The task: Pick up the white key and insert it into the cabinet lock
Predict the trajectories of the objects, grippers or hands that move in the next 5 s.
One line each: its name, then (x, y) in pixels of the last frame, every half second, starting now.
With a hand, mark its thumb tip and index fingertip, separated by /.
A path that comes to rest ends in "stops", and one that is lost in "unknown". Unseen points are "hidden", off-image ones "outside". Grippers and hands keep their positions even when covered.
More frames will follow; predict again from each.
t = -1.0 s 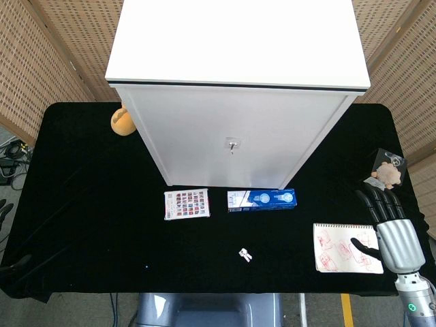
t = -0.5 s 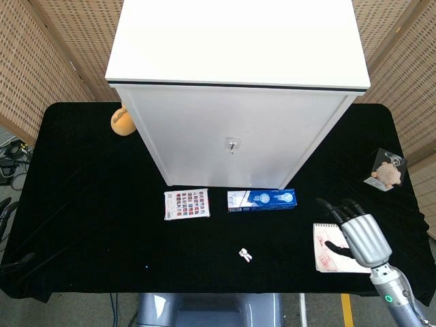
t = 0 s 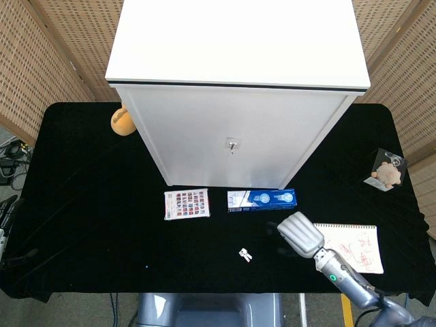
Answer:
white keys: (245, 255) (245, 255) (244, 255) (244, 255) (244, 254) (244, 254) (245, 249) (247, 238) (252, 215) hidden hidden
left robot hand: (37, 251)/(23, 200) (39, 250)/(26, 199) (40, 251)/(28, 200) (41, 251)/(30, 200) (41, 252)/(30, 201) (41, 252)/(30, 201) (42, 253)/(31, 201) (43, 253)/(33, 202) stops
right robot hand: (278, 251)/(268, 230) (256, 258)/(248, 244) (249, 261)/(243, 249) (247, 259)/(242, 251) (245, 257)/(241, 251) (243, 256)/(241, 251) (244, 251)/(242, 247) (248, 240)/(245, 235) (253, 217)/(249, 212) (250, 185)/(246, 181) (242, 173)/(238, 168)

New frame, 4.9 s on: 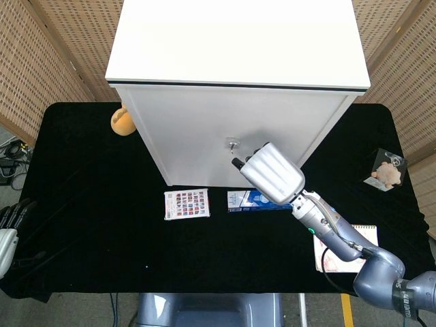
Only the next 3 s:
right robot hand: (244, 174)/(240, 170) (233, 168)/(229, 162) (227, 167)/(223, 162) (225, 166)/(221, 161) (228, 163)/(224, 158) (234, 161)/(230, 156) (240, 160)/(236, 153)

